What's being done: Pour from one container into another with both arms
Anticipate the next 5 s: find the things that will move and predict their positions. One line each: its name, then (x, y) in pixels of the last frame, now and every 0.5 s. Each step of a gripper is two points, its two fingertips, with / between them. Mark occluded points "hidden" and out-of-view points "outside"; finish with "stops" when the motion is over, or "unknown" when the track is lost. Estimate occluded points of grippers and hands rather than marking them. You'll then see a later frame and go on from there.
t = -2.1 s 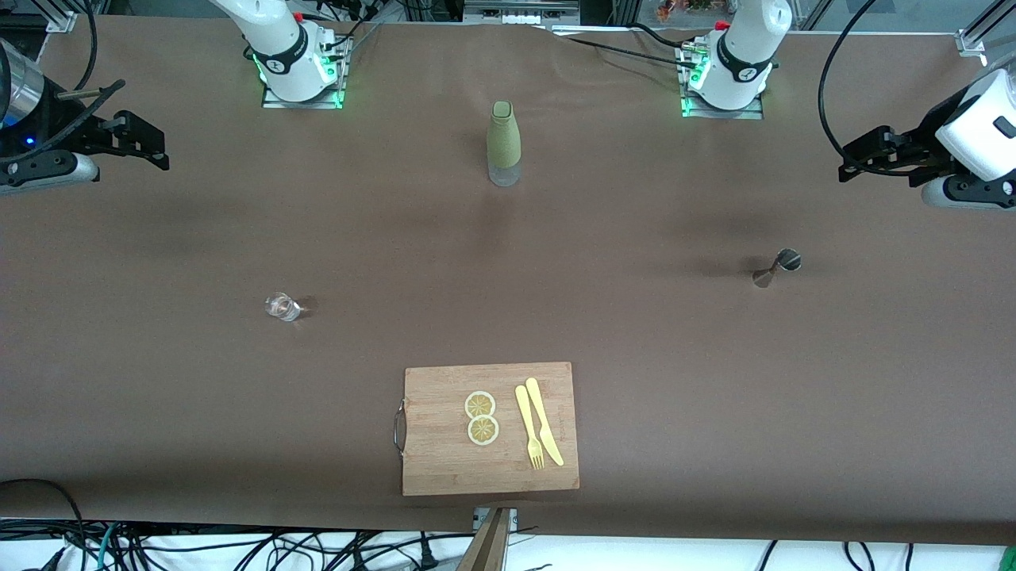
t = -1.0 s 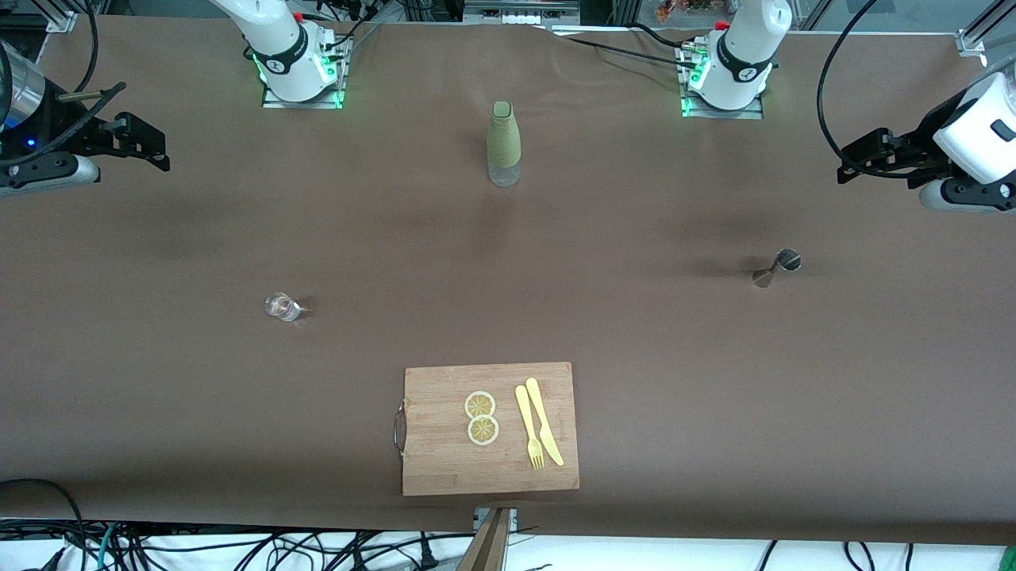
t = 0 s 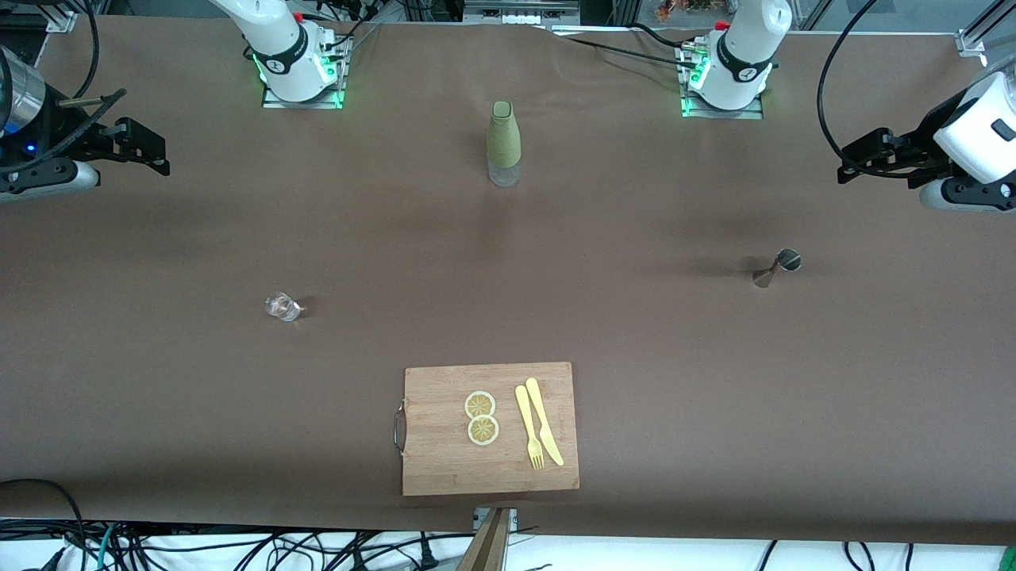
robot's left gripper: (843, 178)/(908, 182) (843, 178)/(908, 182) (843, 178)/(907, 182) (843, 178)/(908, 182) (852, 179)/(916, 186) (922, 200)/(967, 219) (917, 222)/(933, 256) (890, 233)/(892, 274) (858, 243)/(856, 288) (842, 242)/(845, 285) (812, 253)/(820, 292)
robot's right gripper: (100, 180)/(164, 170) (100, 180)/(164, 171) (98, 181)/(162, 172) (101, 195)/(165, 185) (118, 204)/(180, 193) (148, 212)/(209, 196) (174, 231)/(221, 196) (183, 253)/(211, 207) (213, 275)/(220, 227) (240, 291)/(238, 248) (251, 311)/(247, 270)

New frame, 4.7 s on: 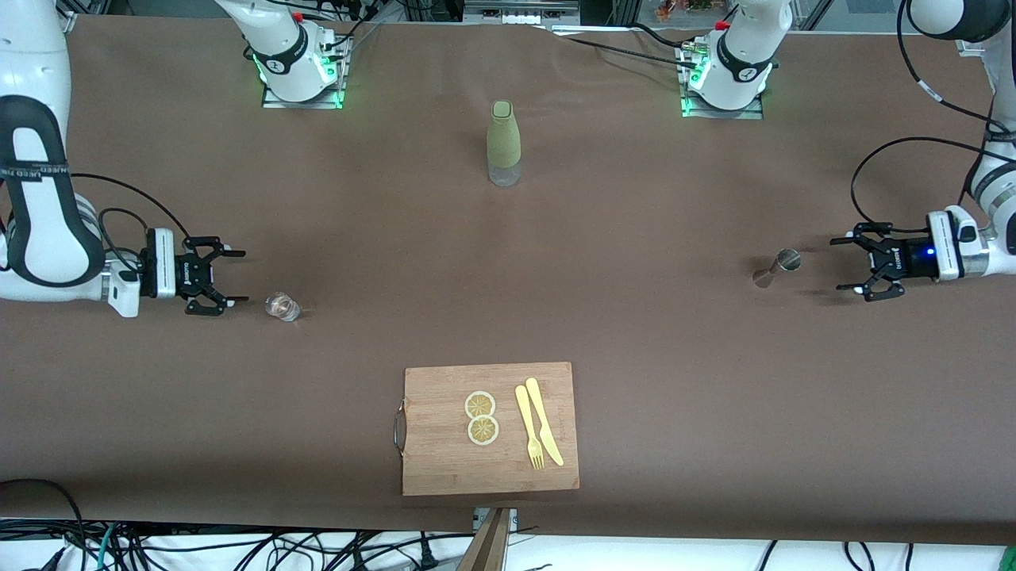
metal jigger: (776, 268) (776, 268) (776, 268) (776, 268) (776, 268) (776, 268) (776, 268) (773, 270) (743, 277) (650, 283) (560, 282)
robot's left gripper: (830, 247)/(836, 289) (803, 250)/(811, 289) (787, 253)/(795, 291) (770, 255)/(776, 294) (768, 260)/(772, 290) (766, 262)/(770, 286) (765, 267)/(767, 280) (766, 271)/(767, 280) (738, 277)/(738, 286) (639, 284)/(638, 293) (540, 282)/(539, 291)
robot's right gripper: (247, 298)/(244, 256) (259, 320)/(255, 280) (277, 327)/(273, 288) (289, 324)/(284, 286) (296, 324)/(290, 286) (299, 321)/(293, 284) (302, 316)/(298, 287) (304, 313)/(300, 290) (304, 308)/(302, 294) (305, 307)/(303, 294) (313, 307)/(311, 293)

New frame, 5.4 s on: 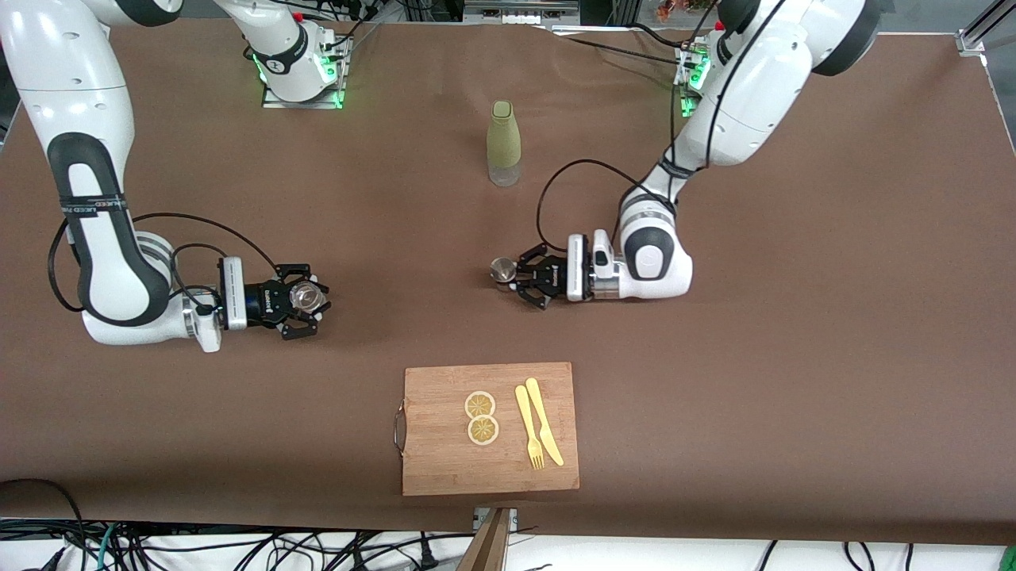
small clear glass cup: (308, 298) (329, 295) (345, 286) (361, 277) (374, 271) (379, 271) (379, 271) (388, 270) (397, 270) stops
metal jigger: (503, 276) (469, 280) (451, 280) (435, 280) (423, 281) (422, 284) stops
robot's left gripper: (497, 274)/(496, 283) (465, 280)/(465, 289) (440, 280)/(440, 290) (423, 282)/(423, 291) (421, 282)/(421, 291) (421, 288)/(421, 298) stops
robot's right gripper: (339, 304)/(337, 289) (357, 302)/(355, 287) (371, 299)/(370, 283) (389, 287)/(388, 271) (391, 279)/(392, 262) (400, 281)/(401, 265) (396, 281)/(398, 265) (404, 283)/(408, 267) stops

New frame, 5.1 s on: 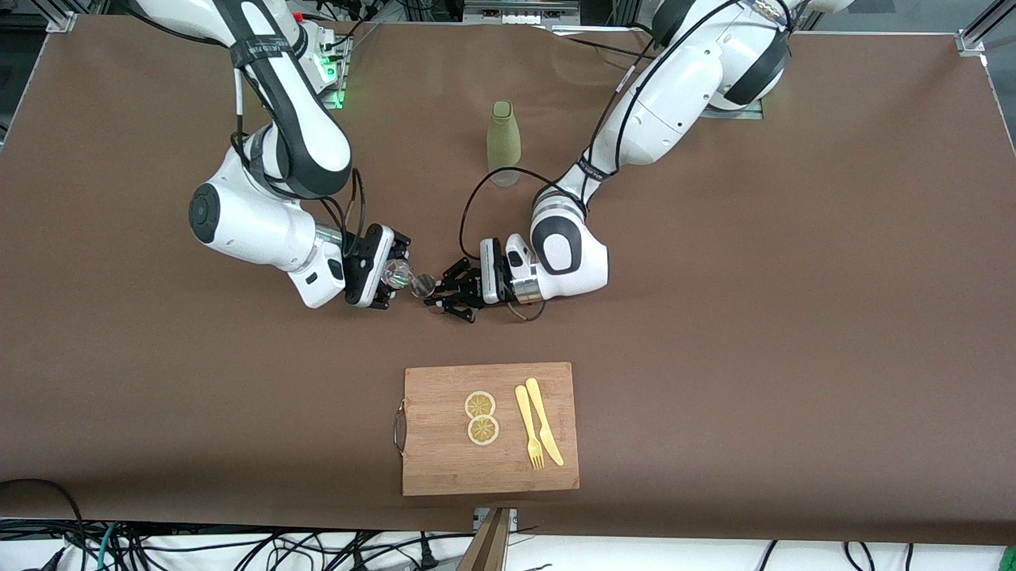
small clear glass cup: (397, 276) (372, 274) (324, 267) (264, 269) (218, 276) (205, 290) (226, 299) (260, 298) (278, 287) (292, 282) (302, 282)
metal jigger: (426, 290) (433, 299) (471, 304) (529, 297) (603, 290) (682, 280) (732, 270) (757, 263) stops
robot's left gripper: (425, 295)/(425, 304) (432, 304)/(433, 313) (467, 307)/(468, 317) (514, 296)/(515, 305) (596, 292)/(595, 302) (681, 276)/(680, 285) (722, 271)/(722, 280) (747, 263)/(747, 272) stops
robot's right gripper: (407, 287)/(412, 271) (387, 291)/(394, 274) (346, 291)/(356, 273) (285, 300)/(299, 281) (242, 301)/(254, 281) (236, 313)/(243, 294) (258, 318)/(262, 300) (287, 310)/(290, 293) (304, 293)/(306, 278) (315, 291)/(316, 277) (325, 293)/(327, 278)

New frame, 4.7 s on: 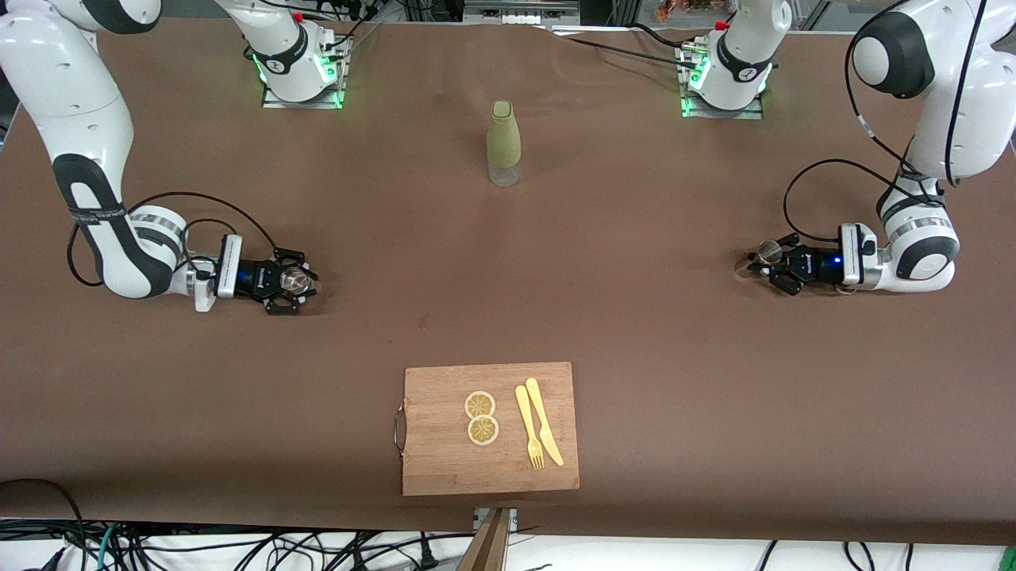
robot's left gripper: (748, 259)/(748, 268) (754, 256)/(755, 282) (807, 262)/(803, 302) (853, 250)/(851, 296) (818, 234)/(830, 277) (808, 230)/(835, 267) (851, 239)/(889, 282) (854, 209)/(912, 227) (874, 158)/(938, 170) (854, 166)/(917, 180) (854, 170)/(918, 181)
robot's right gripper: (320, 292)/(322, 278) (326, 293)/(328, 277) (320, 302)/(324, 269) (297, 306)/(302, 268) (235, 305)/(240, 263) (190, 286)/(202, 237) (133, 242)/(167, 197) (127, 193)/(180, 166) (126, 180)/(183, 160) (120, 191)/(178, 172) (113, 191)/(172, 173)

